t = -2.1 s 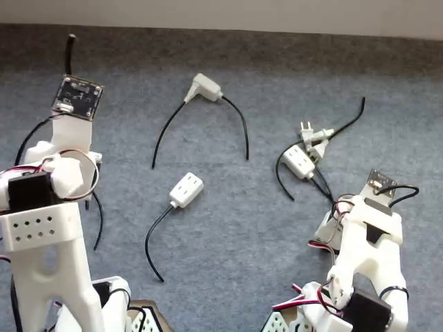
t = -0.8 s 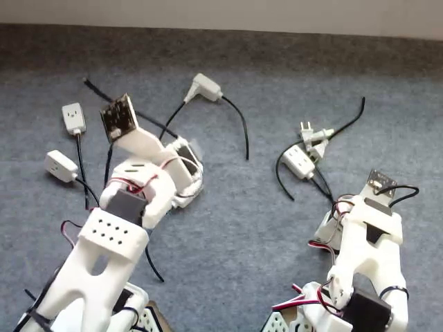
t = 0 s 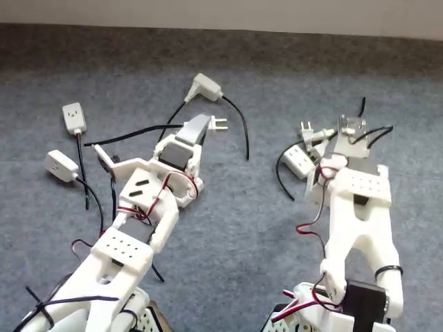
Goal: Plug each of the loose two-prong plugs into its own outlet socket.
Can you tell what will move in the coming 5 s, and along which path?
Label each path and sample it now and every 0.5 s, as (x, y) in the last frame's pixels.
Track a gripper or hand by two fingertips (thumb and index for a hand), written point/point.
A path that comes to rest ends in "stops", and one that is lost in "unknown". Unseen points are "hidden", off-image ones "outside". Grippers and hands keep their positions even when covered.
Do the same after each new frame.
white two-prong plug with black cord: (209, 124) (220, 118) (232, 131) (229, 131) (226, 130) (224, 129) (225, 129) (226, 128) (229, 131) (226, 132) (211, 124)
left gripper: (207, 116)/(208, 128) (221, 109)/(222, 121) (233, 122)/(233, 134) (230, 122)/(231, 133) (227, 122)/(229, 132) (224, 122)/(227, 131) (225, 122)/(229, 131) (226, 123)/(230, 131) (231, 127)/(234, 133) (228, 128)/(230, 135) (211, 130)/(212, 138)
right gripper: (315, 197)/(324, 201) (299, 156)/(309, 157) (273, 142)/(285, 142) (270, 138)/(282, 138) (267, 134)/(279, 133) (264, 131)/(277, 130) (264, 128)/(276, 127) (263, 126)/(276, 124) (266, 124)/(279, 123) (318, 118)/(330, 120) (383, 146)/(395, 151)

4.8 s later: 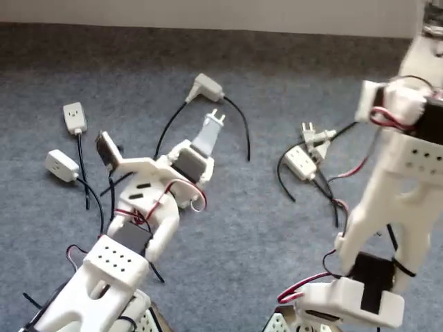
white two-prong plug with black cord: (211, 124) hidden hidden hidden hidden (183, 180) stops
left gripper: (213, 120)/(214, 127) (210, 145)/(210, 154) (171, 159)/(167, 166) (172, 166)/(165, 173) (183, 171)/(175, 178) (187, 176)/(179, 183) stops
right gripper: (384, 114)/(396, 119) (382, 194)/(393, 199) (352, 225)/(362, 230) (342, 236)/(351, 241) (337, 242)/(346, 247) (334, 246)/(343, 250) stops

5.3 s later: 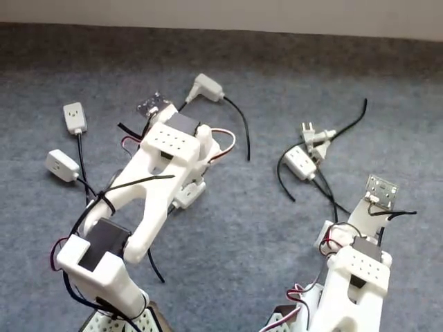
white two-prong plug with black cord: (186, 181) (186, 181) (185, 186) (184, 198) hidden (188, 191) (187, 178) (183, 170) stops
white outlet socket with black cord: (189, 193) (189, 193) (188, 198) (186, 213) (185, 211) (184, 205) (181, 196) (179, 190) stops
left gripper: (190, 178)/(182, 184) (190, 178)/(182, 184) (190, 182)/(181, 188) (189, 194)/(180, 200) (196, 196)/(182, 199) (215, 197)/(180, 190) (190, 144)/(150, 151) (99, 160)/(65, 172) (64, 213)/(33, 222) (60, 234)/(30, 243) (56, 240)/(27, 251)
right gripper: (334, 246)/(343, 250) (334, 246)/(343, 250) (334, 246)/(343, 250) (333, 246)/(342, 251) (332, 247)/(341, 252) (332, 247)/(341, 252) (332, 247)/(341, 252) (334, 232)/(345, 235) (324, 188)/(338, 189) (277, 163)/(296, 163) (211, 158)/(235, 158)

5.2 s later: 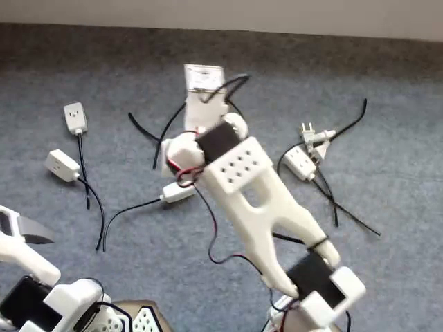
white two-prong plug with black cord: (183, 170) hidden hidden hidden hidden (255, 32) (302, 10) (302, 30) (312, 26) hidden (306, 55)
white outlet socket with black cord: (179, 190) (178, 191) (177, 191) hidden hidden hidden hidden hidden (334, 24) hidden hidden
right gripper: (184, 156)/(211, 156) (178, 166)/(203, 170) (171, 176)/(195, 184) (170, 164)/(189, 173) (190, 131)/(204, 140) (277, 48)/(294, 51) (318, 21)/(334, 22) (314, 39)/(331, 38) (321, 33)/(338, 34) (314, 49)/(344, 46) (309, 71)/(347, 67)
human hand: outside outside outside outside outside outside outside (363, 316)/(356, 325) (387, 328)/(368, 328) outside outside

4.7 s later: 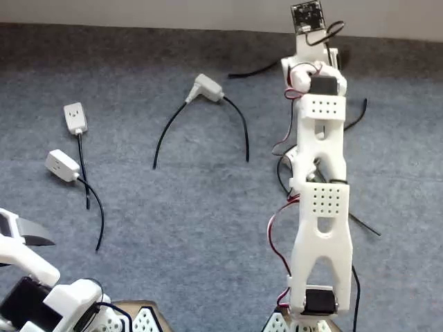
left gripper: (55, 244)/(25, 263) (59, 245)/(28, 264) (64, 247)/(33, 266) (69, 249)/(38, 268) stops
right gripper: (309, 59)/(345, 54) (305, 89)/(341, 82) (297, 134)/(328, 120) (289, 178)/(315, 158) (290, 184)/(313, 159) (293, 178)/(309, 162) (295, 180)/(310, 165) (290, 138)/(305, 130) (274, 110)/(290, 109) (214, 143)/(229, 148) (182, 164)/(200, 173)

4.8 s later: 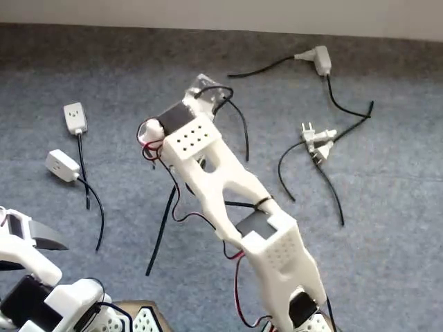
white two-prong plug with black cord: (308, 136) (308, 136) (308, 136) (308, 136) (308, 136) hidden hidden hidden hidden hidden (87, 137)
white two-prong plug with black cord: (324, 136) (324, 136) (324, 136) hidden hidden hidden hidden hidden hidden hidden (116, 127)
white two-prong plug with black cord: (323, 151) (323, 151) (323, 151) hidden hidden hidden hidden hidden hidden hidden (123, 151)
left gripper: (69, 249)/(38, 268) (67, 249)/(37, 269) (66, 250)/(36, 270) (66, 250)/(36, 270) (66, 250)/(36, 270) (67, 250)/(36, 270) (66, 250)/(36, 270) (59, 250)/(31, 270) (28, 254)/(3, 273) (25, 253)/(2, 273) (35, 224)/(8, 242)
right gripper: (178, 163)/(193, 171) (189, 167)/(211, 176) (238, 144)/(264, 152) (311, 120)/(339, 124) (309, 145)/(341, 149) (309, 144)/(328, 147) (316, 122)/(330, 125) (248, 92)/(262, 90) (122, 122)/(135, 113) (104, 131)/(132, 106) (183, 73)/(211, 64)

